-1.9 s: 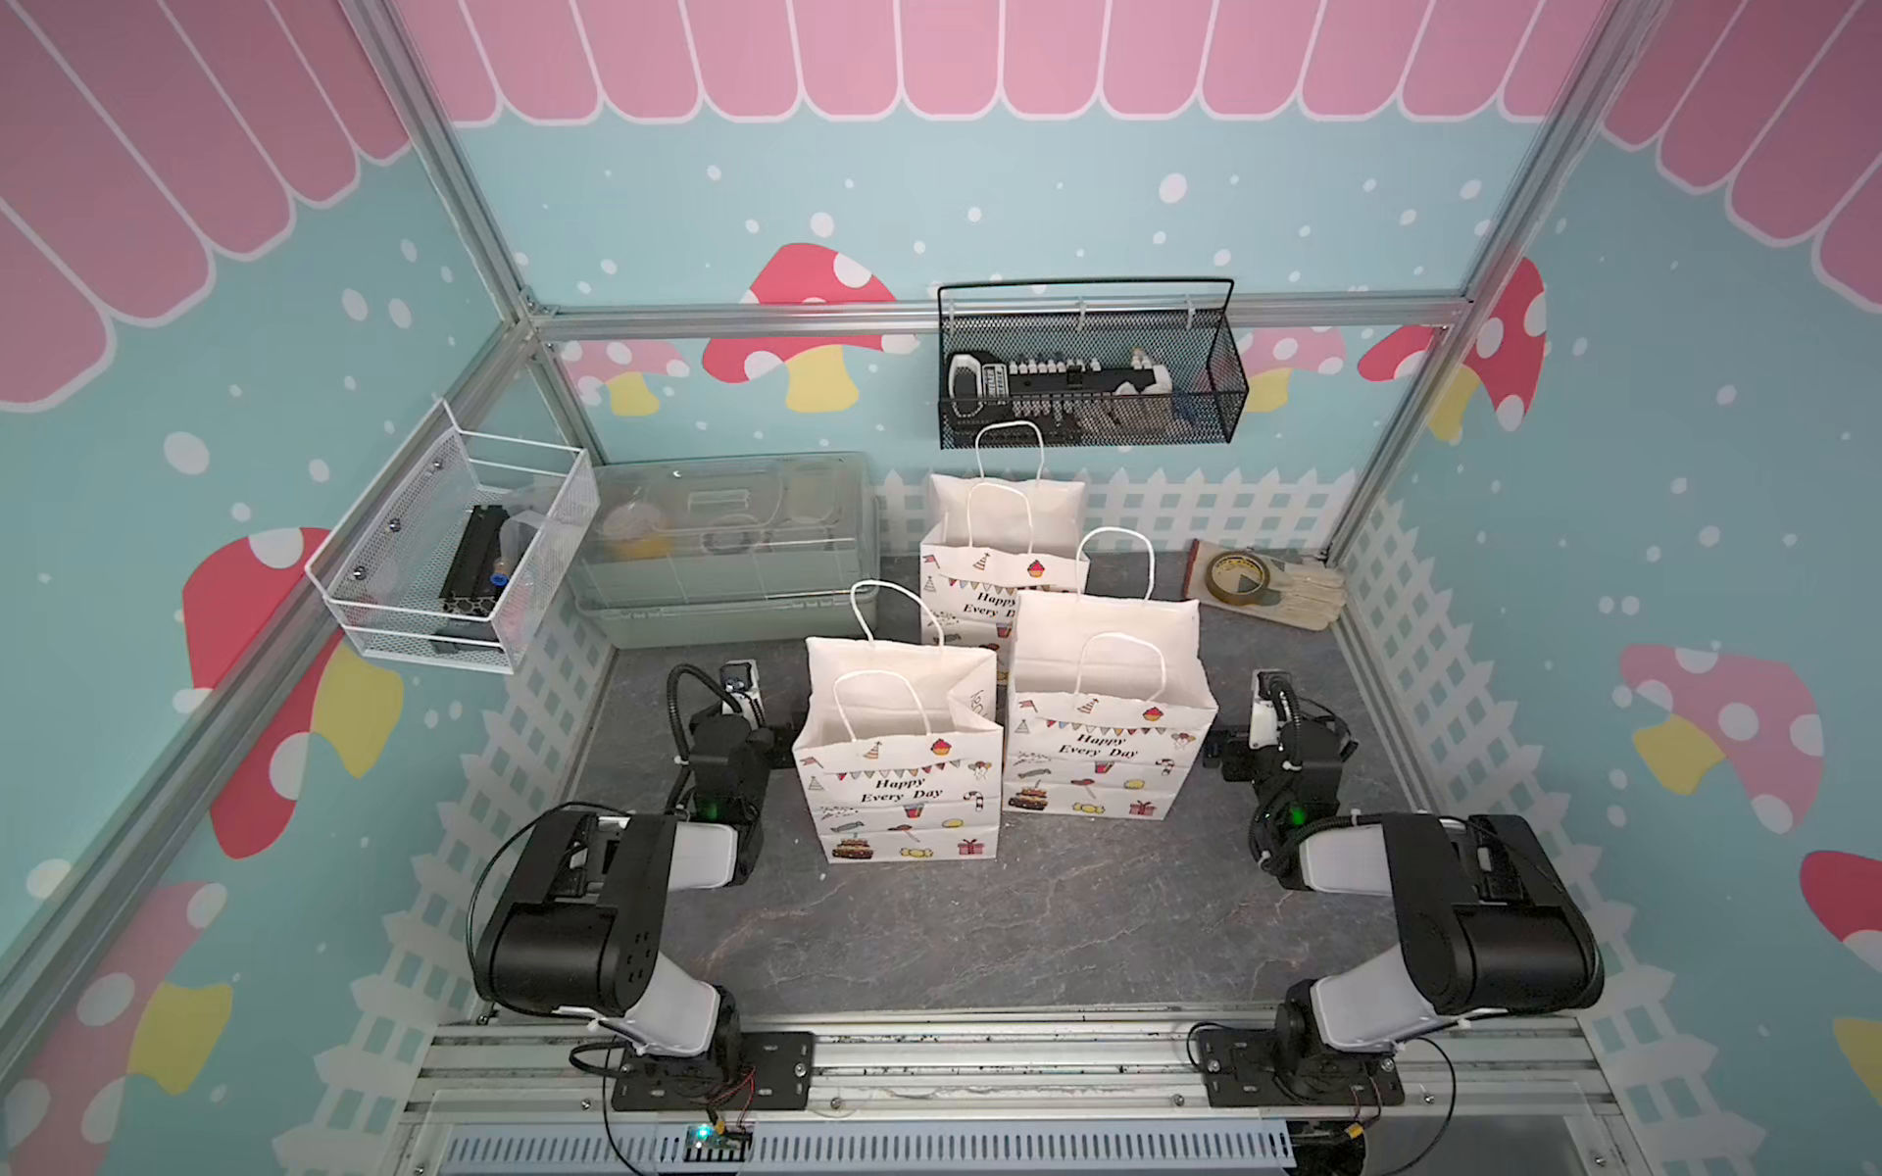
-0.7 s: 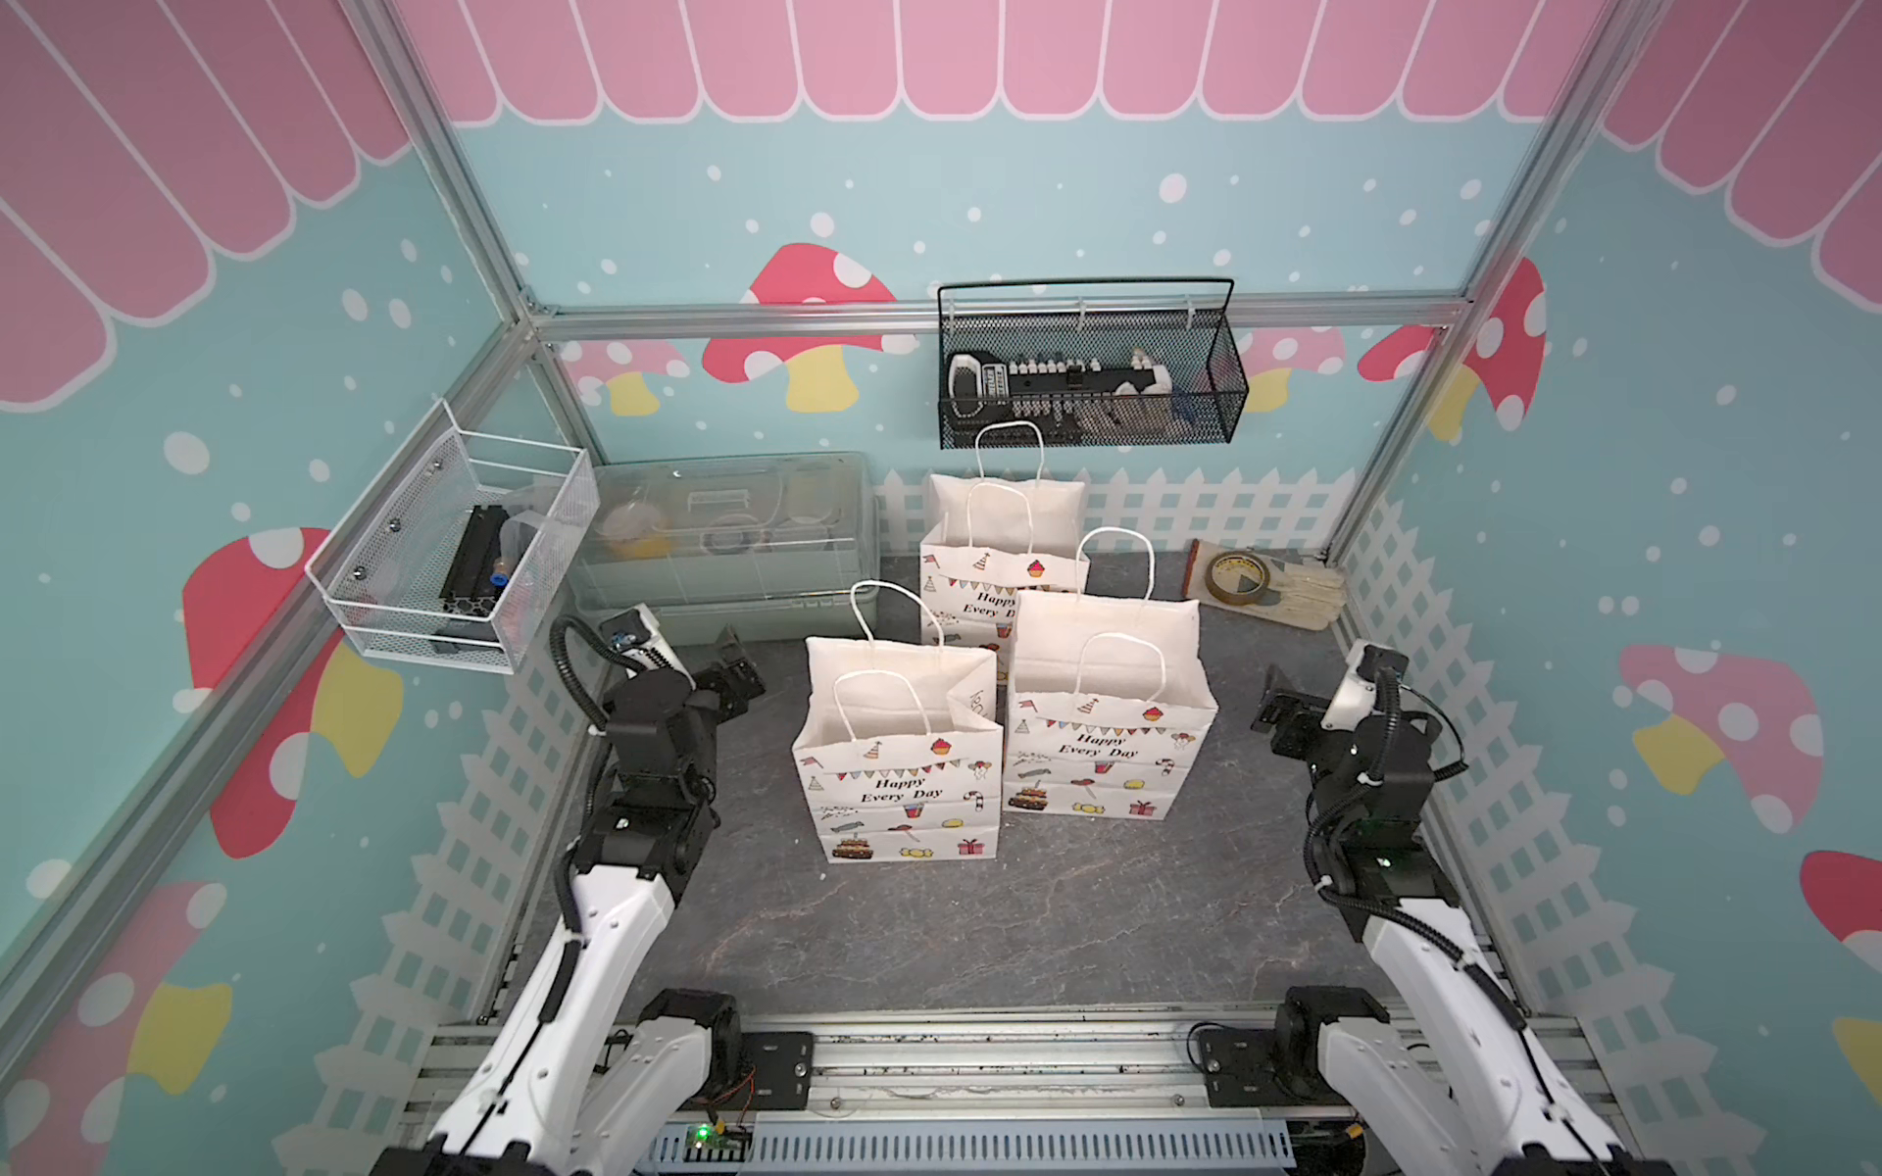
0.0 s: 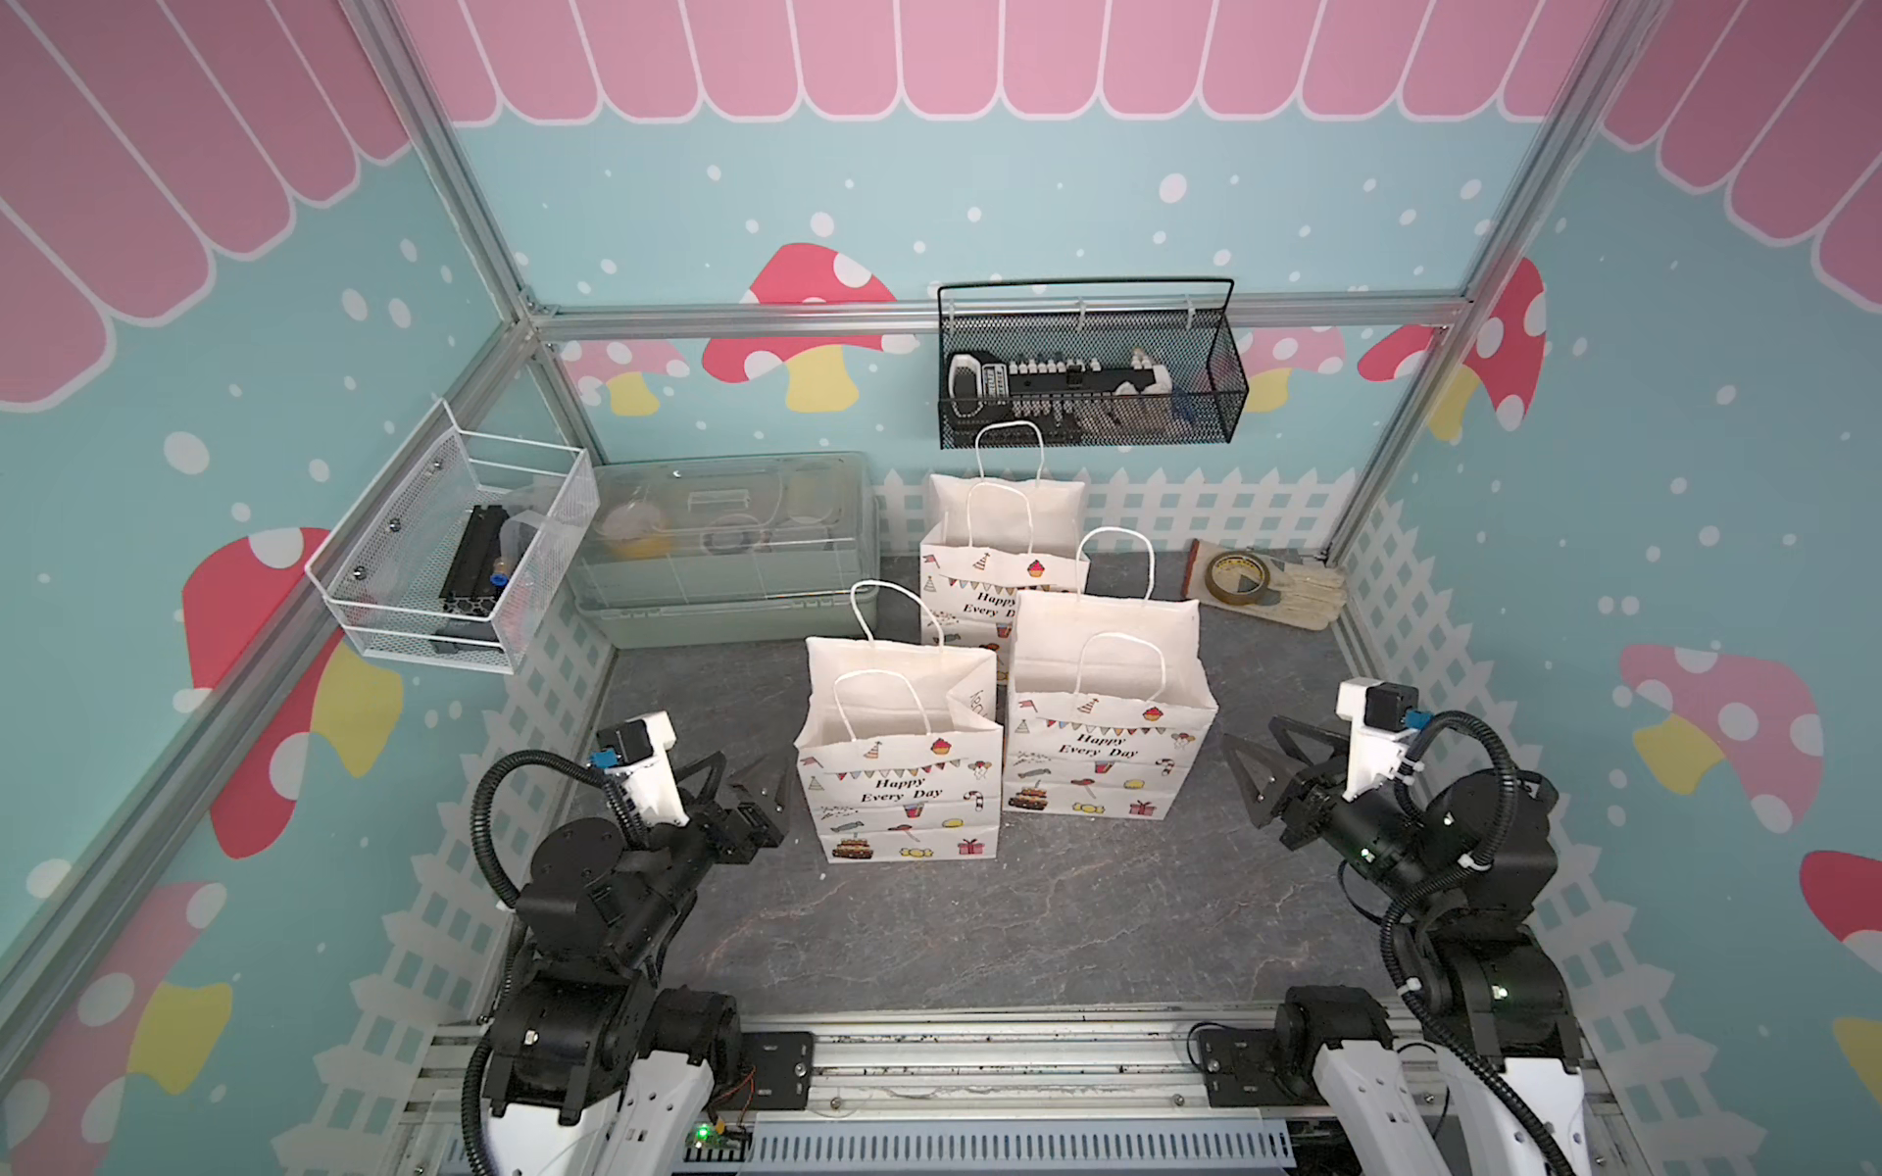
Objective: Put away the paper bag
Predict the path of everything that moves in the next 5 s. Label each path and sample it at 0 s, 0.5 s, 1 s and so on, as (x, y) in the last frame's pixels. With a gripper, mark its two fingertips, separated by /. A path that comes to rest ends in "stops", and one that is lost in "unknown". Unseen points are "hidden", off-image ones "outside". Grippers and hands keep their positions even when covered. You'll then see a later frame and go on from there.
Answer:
white Happy Every Day paper bag: (900, 750) (900, 750) (900, 750) (900, 750) (900, 750) (900, 750) (897, 748) (890, 736) (886, 699) (891, 677) (904, 710)
robot's left gripper: (724, 756)/(791, 749) (764, 773)/(822, 767) (782, 772)/(843, 770) (783, 774)/(845, 771) (788, 773)/(850, 770) (802, 773)/(863, 773) (810, 775)/(870, 776) (769, 761)/(834, 760) (708, 755)/(783, 758) (759, 739)/(824, 775) (800, 725)/(854, 770)
robot's right gripper: (1223, 736)/(1267, 722) (1189, 760)/(1213, 733) (1075, 792)/(1094, 759) (1020, 798)/(1048, 761) (1002, 769)/(1033, 733) (963, 764)/(990, 730) (943, 745)/(953, 732) (946, 732)/(947, 730) (951, 696)/(952, 694) (992, 684)/(993, 681) (994, 716)/(994, 713)

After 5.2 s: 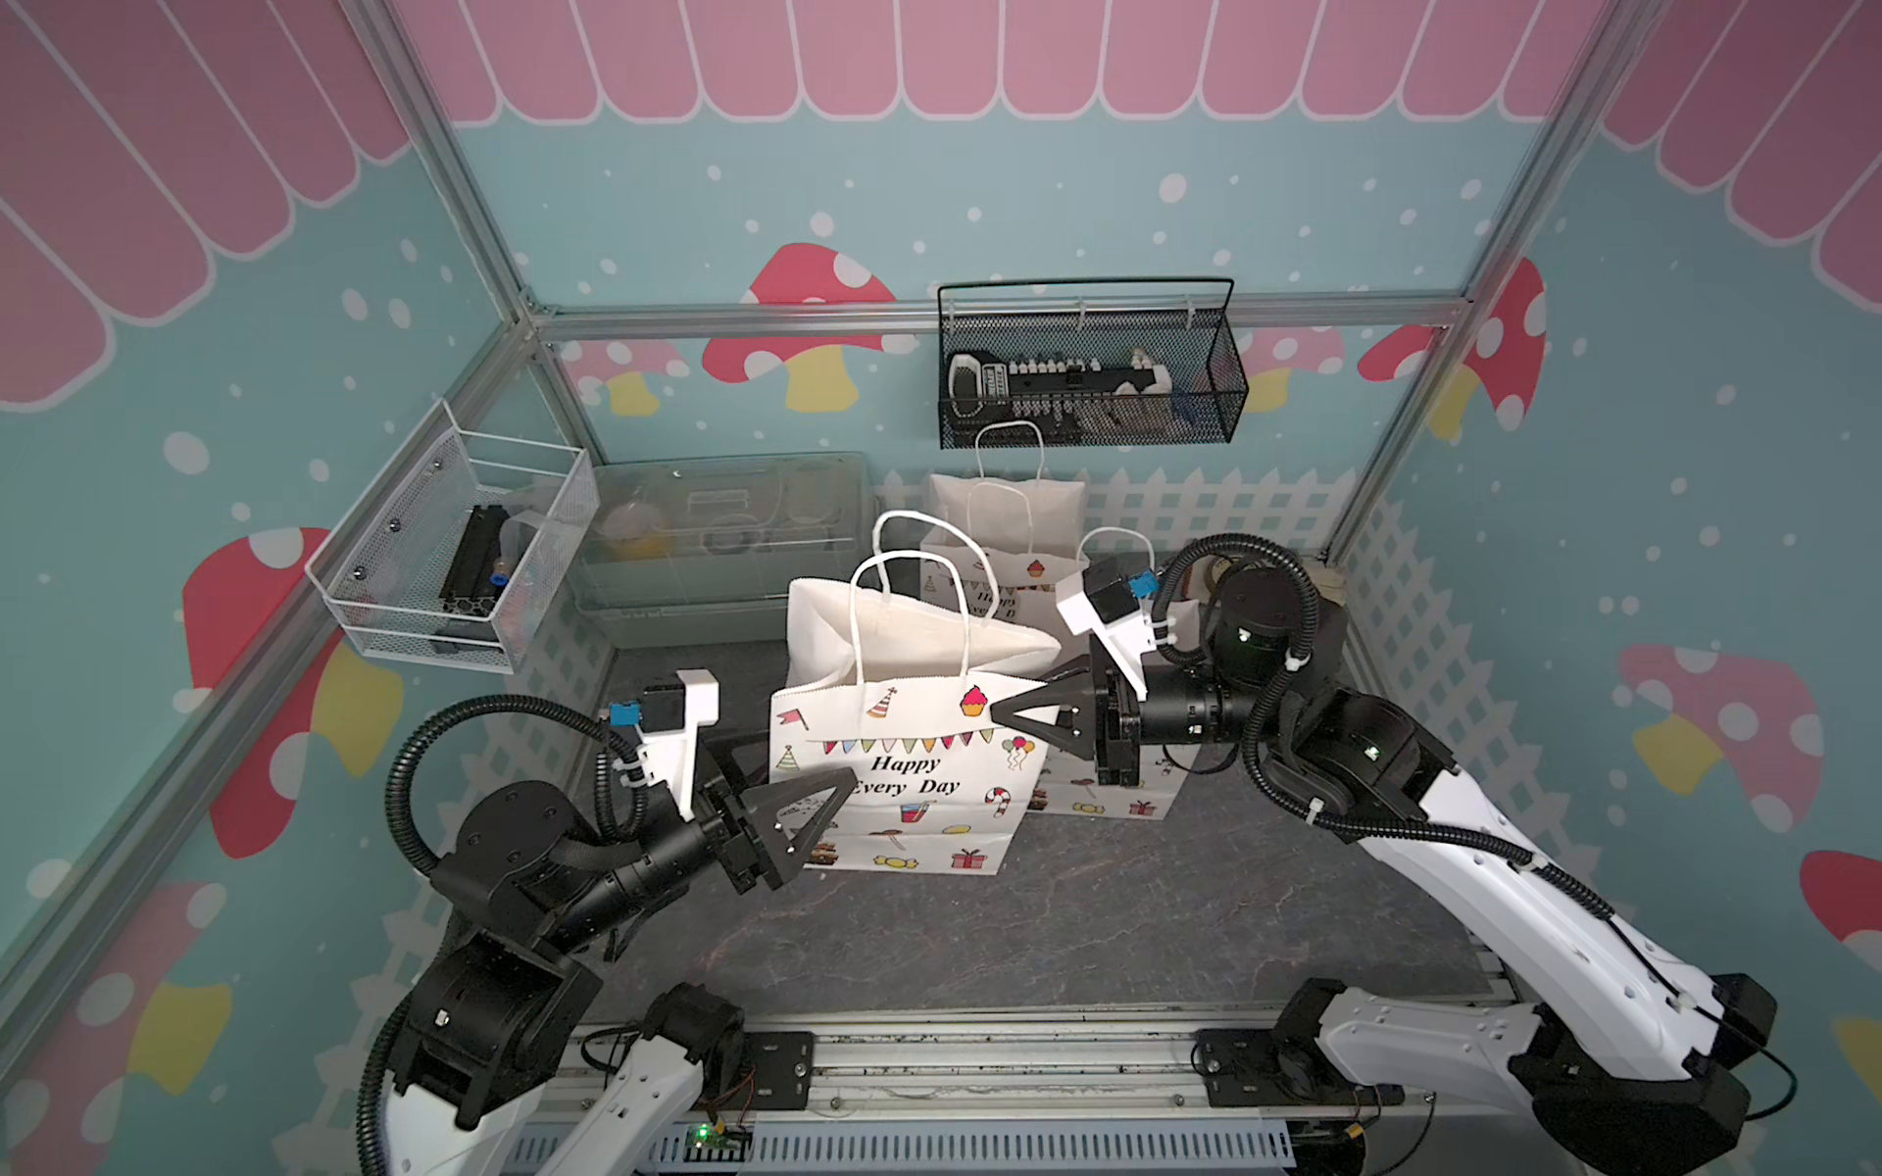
white Happy Every Day paper bag: (909, 723) (909, 753) (941, 797) (944, 735) (968, 714) (970, 697) (976, 731) (991, 753) (1009, 743) (1027, 746) (1029, 744)
robot's left gripper: (811, 732)/(853, 774) (830, 748)/(843, 764) (860, 739)/(862, 741) (886, 685)/(887, 687) (874, 646)/(873, 648) (866, 626)/(865, 627) (890, 655)/(890, 656) (897, 661)/(896, 677) (916, 704)/(905, 747) (944, 757)/(941, 774) (944, 768)/(944, 770)
robot's right gripper: (993, 713)/(993, 710) (995, 698)/(996, 693) (1063, 724)/(1069, 674) (1129, 794)/(1159, 723) (1115, 822)/(1151, 751) (1052, 812)/(1069, 739) (1069, 776)/(1072, 742) (1077, 752)/(1078, 749) (1116, 744)/(1117, 741) (1109, 742)/(1110, 739) (1138, 766)/(1145, 713)

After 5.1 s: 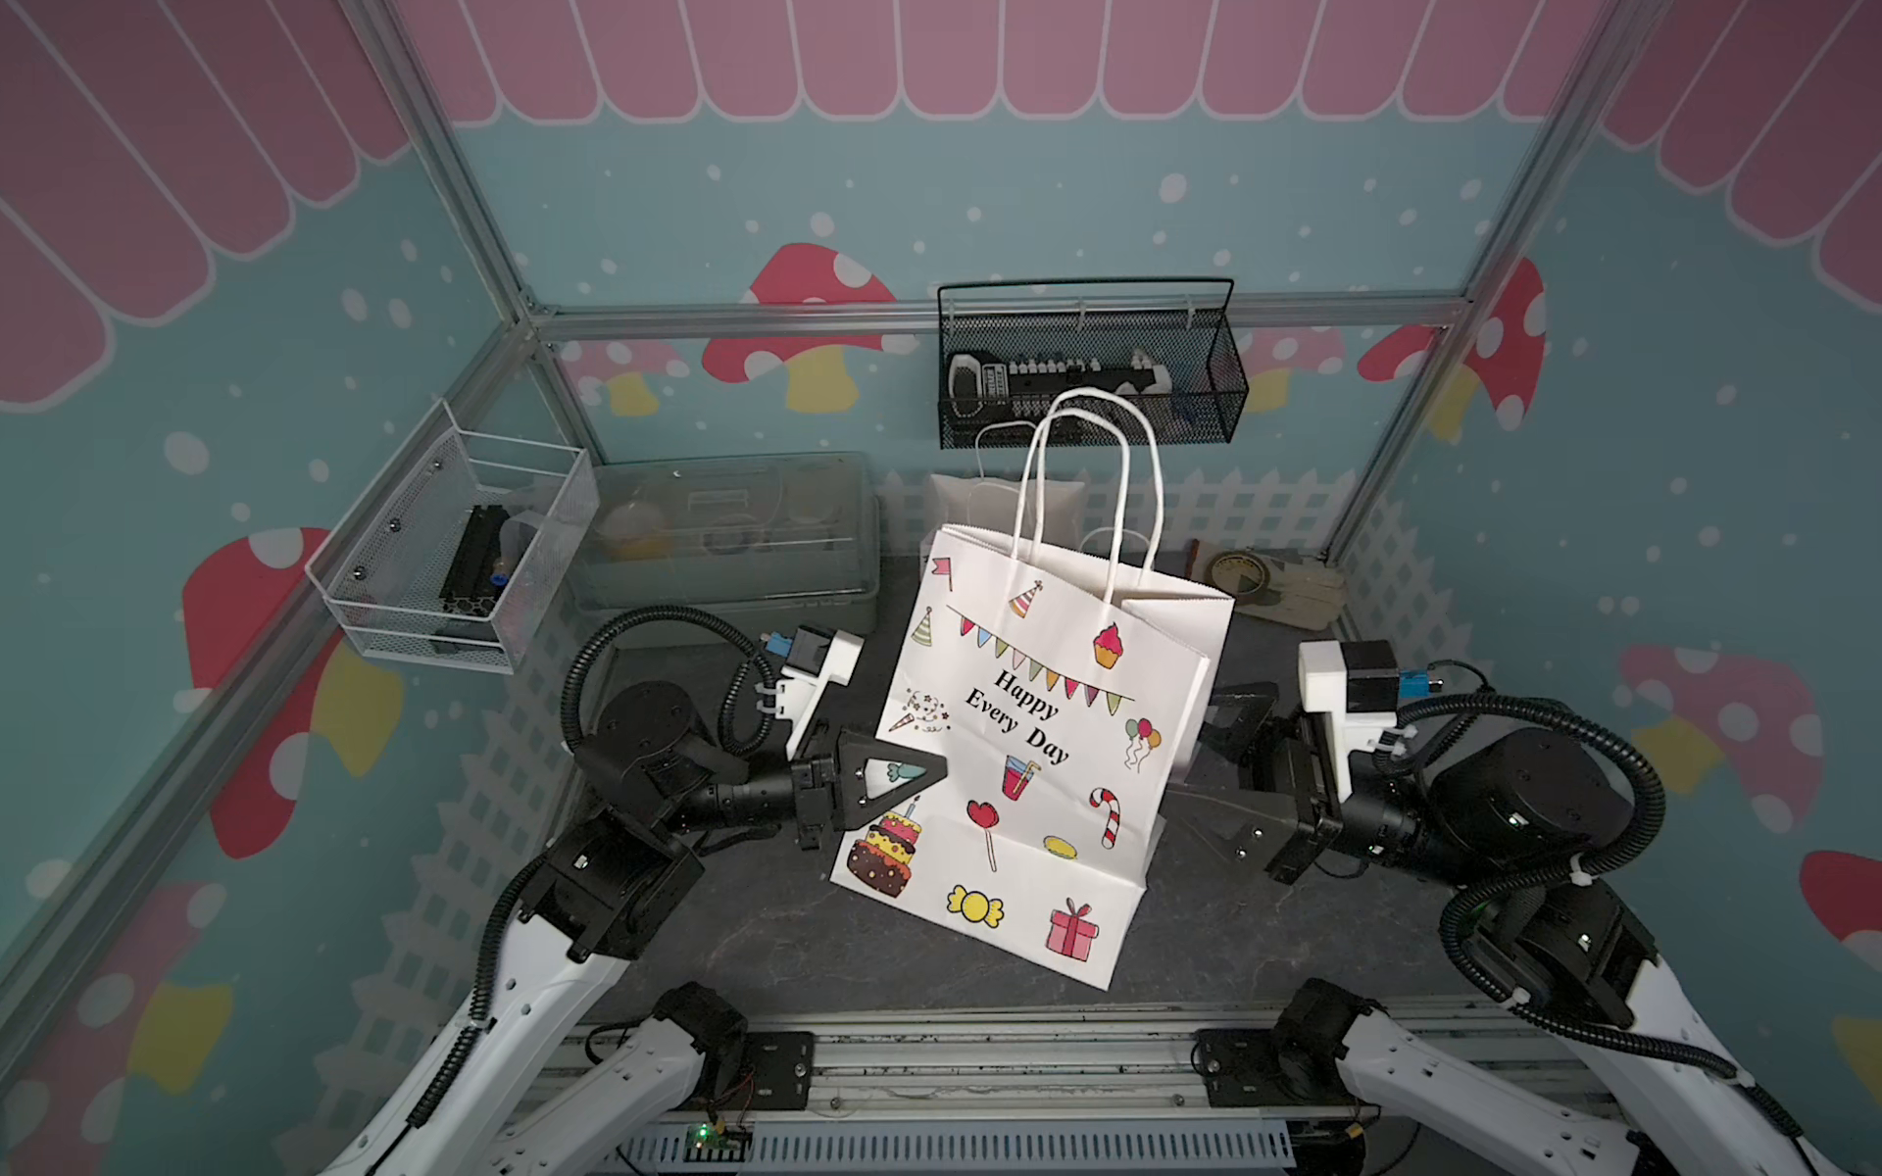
robot's left gripper: (944, 766)/(944, 768) (938, 755)/(939, 756) (936, 752)/(938, 755) (921, 748)/(933, 771) (891, 733)/(913, 785) (856, 746)/(878, 820) (871, 743)/(894, 816) (917, 771)/(922, 795) (911, 798)/(911, 802) (912, 780)/(912, 809) (893, 724)/(895, 782)
robot's right gripper: (1146, 788)/(1150, 704) (1095, 762)/(1100, 682) (1087, 717)/(1095, 680) (1097, 696)/(1098, 693) (1111, 727)/(1111, 723) (1099, 663)/(1097, 661) (1109, 656)/(1106, 654) (1091, 677)/(1088, 674) (1094, 660)/(1069, 631) (1096, 619)/(1093, 616) (1103, 646)/(1101, 643)

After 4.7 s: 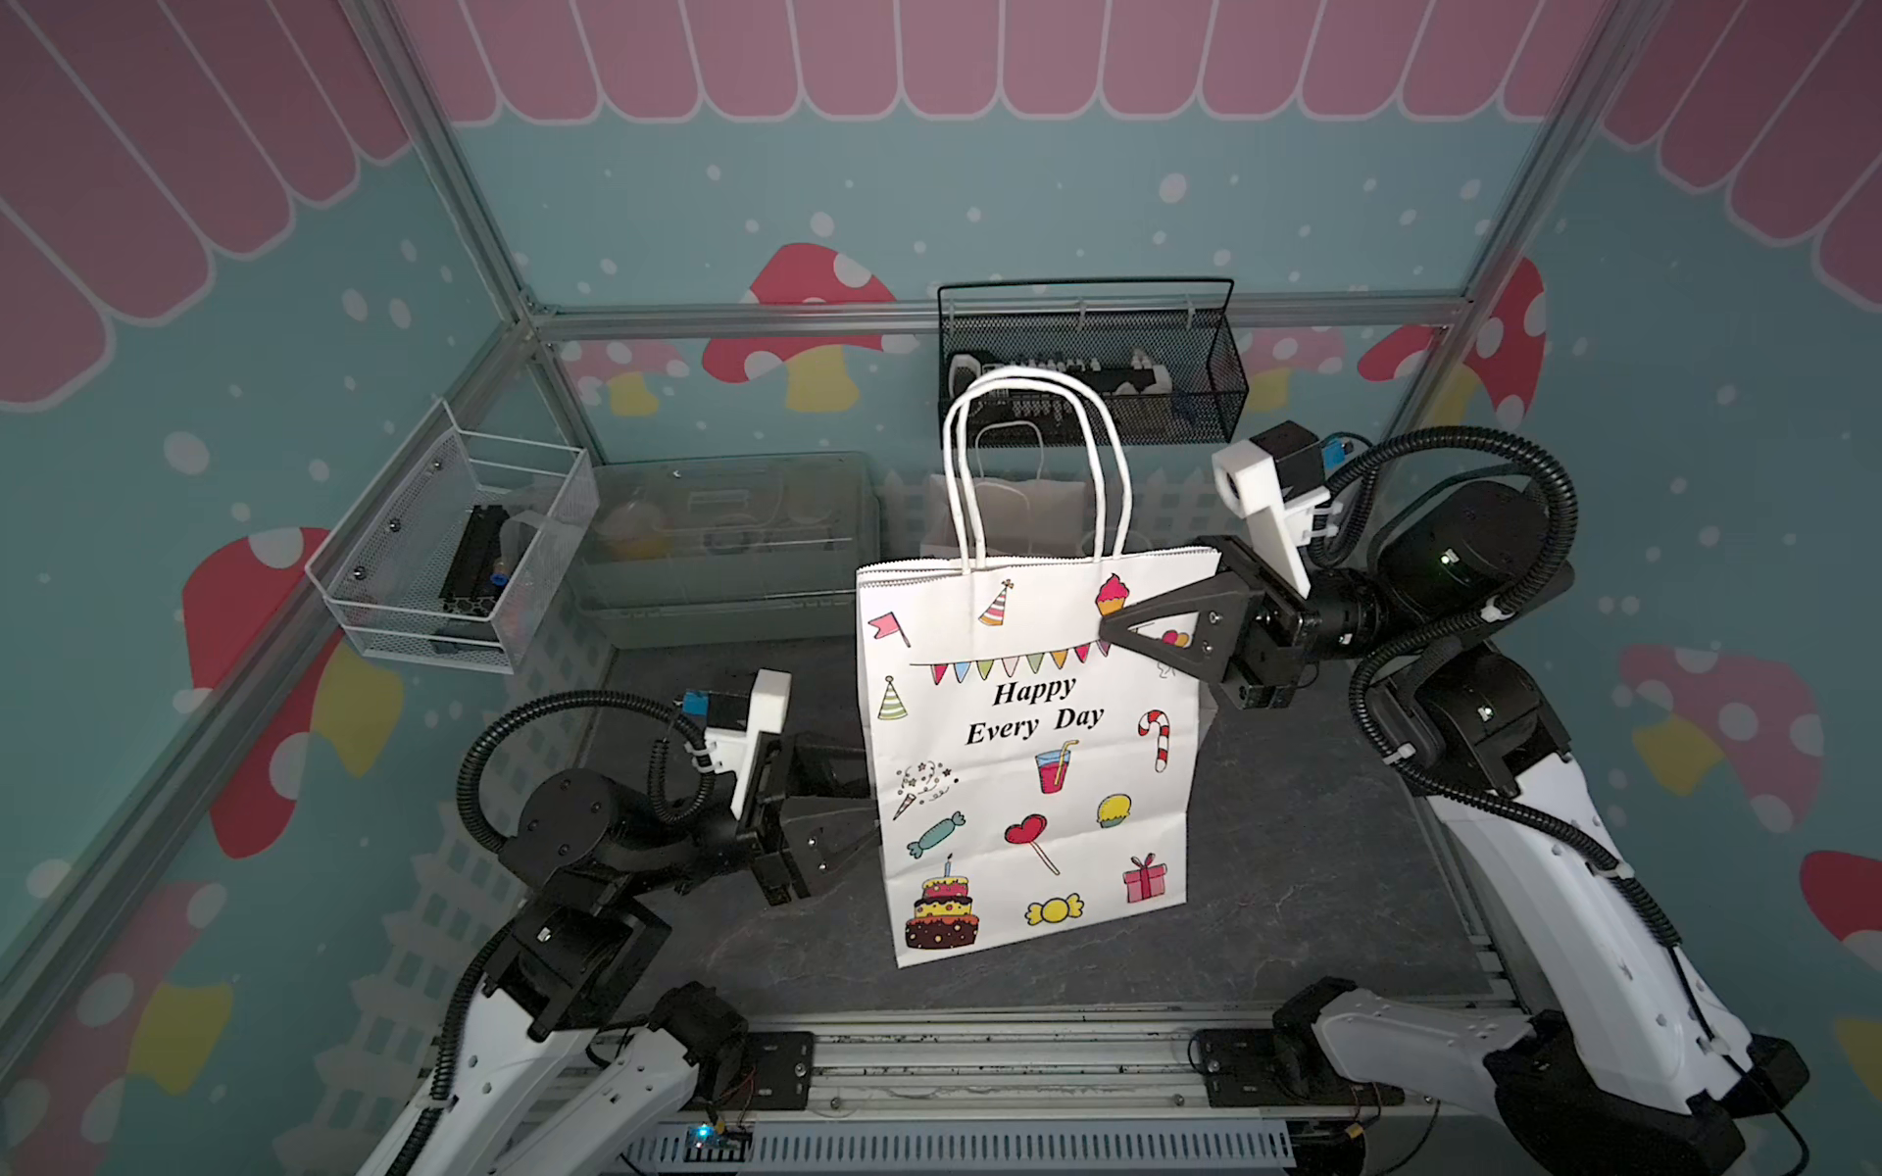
white Happy Every Day paper bag: (1032, 744) (1041, 773) (1045, 775) (1042, 783) (1041, 780) (1032, 786) (1027, 793) (1029, 789) (1032, 783) stops
robot's left gripper: (909, 761)/(909, 810) (869, 709)/(875, 779) (858, 650)/(874, 745) (910, 652)/(918, 692) (933, 661)/(938, 684) (933, 681)/(934, 683) (922, 687)/(923, 690) (930, 706)/(935, 732) (925, 722)/(925, 725) stops
robot's right gripper: (1103, 627)/(1102, 624) (1106, 655)/(1105, 653) (1108, 671)/(1107, 669) (1103, 686)/(1102, 683) (1100, 681)/(1099, 678) (1110, 695)/(1102, 668) (1132, 670)/(1131, 667) (1149, 672)/(1149, 669) (1149, 693)/(1148, 685) (1135, 753)/(1128, 689) (1137, 732)/(1135, 719)

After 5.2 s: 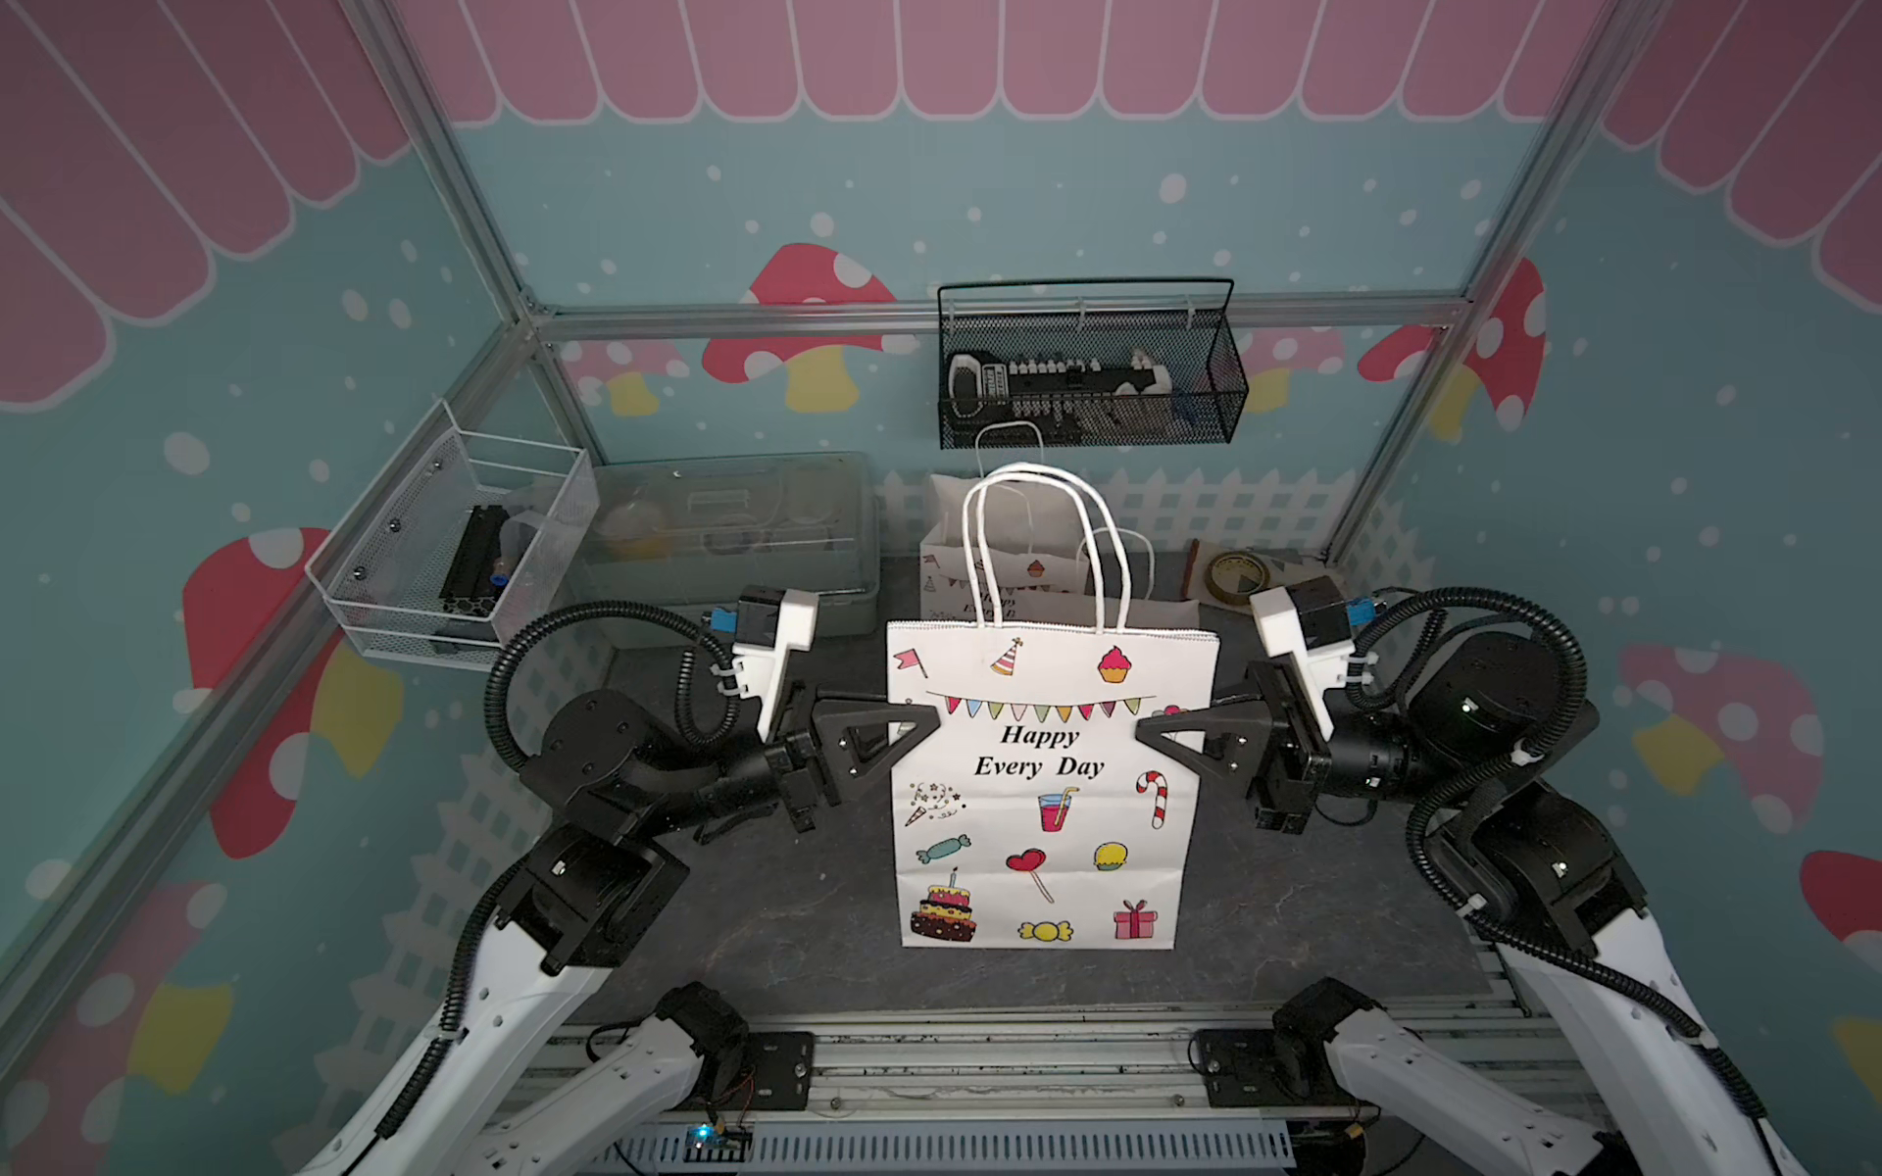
white Happy Every Day paper bag: (1047, 779) (1049, 774) (1044, 782) (1038, 788) (1045, 778) (1048, 766) (1045, 739) (1034, 709) (1025, 723) (1019, 709) (1010, 684)
robot's left gripper: (936, 709)/(937, 719) (935, 743)/(940, 779) (938, 759)/(939, 761) (943, 746)/(943, 749) (945, 736)/(954, 767) (955, 766)/(960, 788) (959, 754)/(959, 756) (953, 712)/(952, 714) (932, 713)/(931, 715) (925, 713)/(924, 715) (915, 687)/(914, 688)
robot's right gripper: (1138, 727)/(1138, 724) (1140, 720)/(1139, 717) (1133, 725)/(1131, 711) (1115, 748)/(1115, 726) (1124, 737)/(1124, 735) (1119, 718)/(1119, 716) (1146, 761)/(1157, 681) (1147, 761)/(1164, 671) (1162, 750)/(1192, 669) (1145, 742)/(1133, 677) (1106, 696)/(1105, 689)

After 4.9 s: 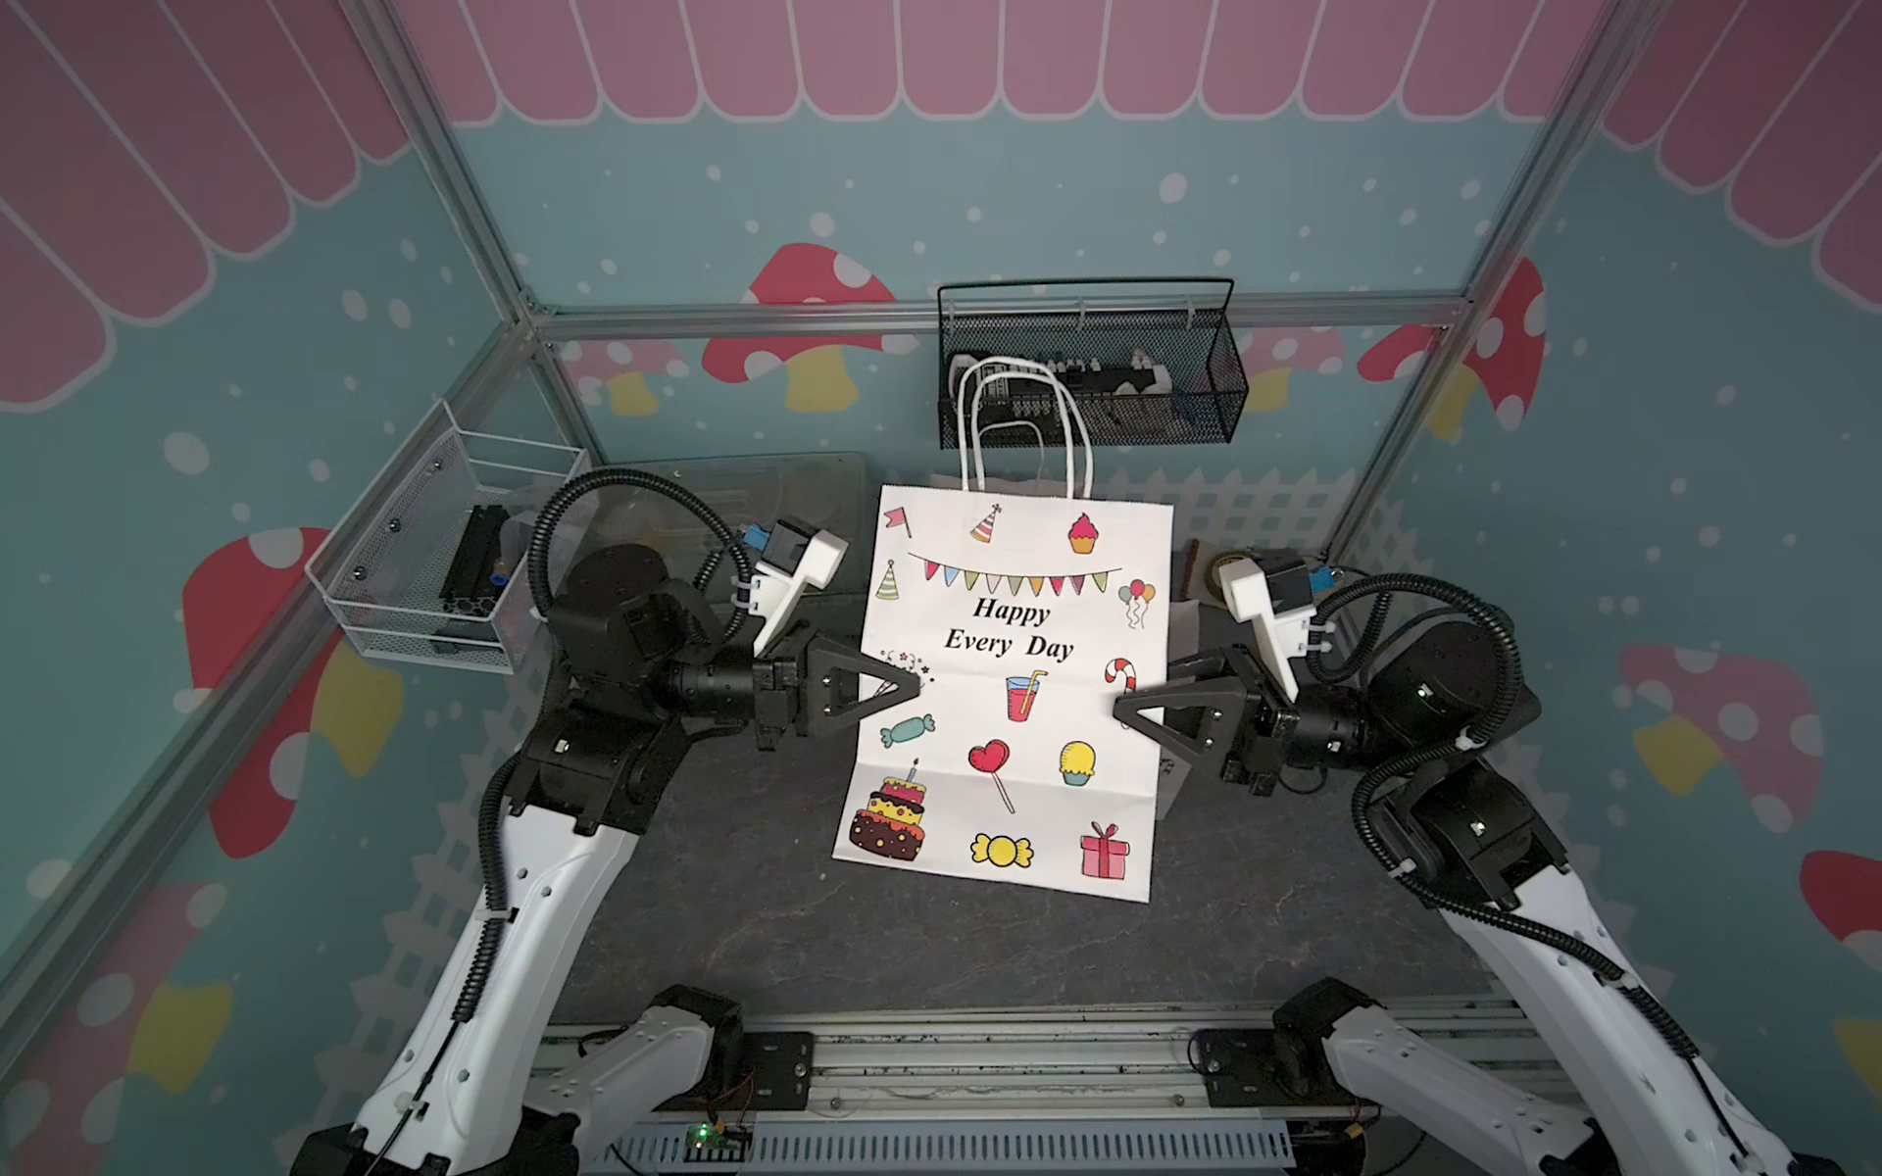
robot's left gripper: (916, 685)/(916, 687) (906, 693)/(901, 725) (928, 726)/(926, 762) (930, 742)/(930, 745) (923, 744)/(923, 747) (927, 750)/(927, 752) (933, 754)/(933, 759) (924, 752)/(915, 833) (941, 771)/(929, 856) (951, 756)/(955, 778) (953, 741)/(955, 761)
robot's right gripper: (1115, 705)/(1111, 690) (1108, 701)/(1107, 699) (1092, 693)/(1092, 691) (1102, 709)/(1102, 706) (1116, 751)/(1108, 709) (1096, 750)/(1093, 733) (1089, 743)/(1088, 741) (1103, 728)/(1103, 726) (1103, 725)/(1102, 723) (1111, 740)/(1111, 738) (1115, 754)/(1114, 751)

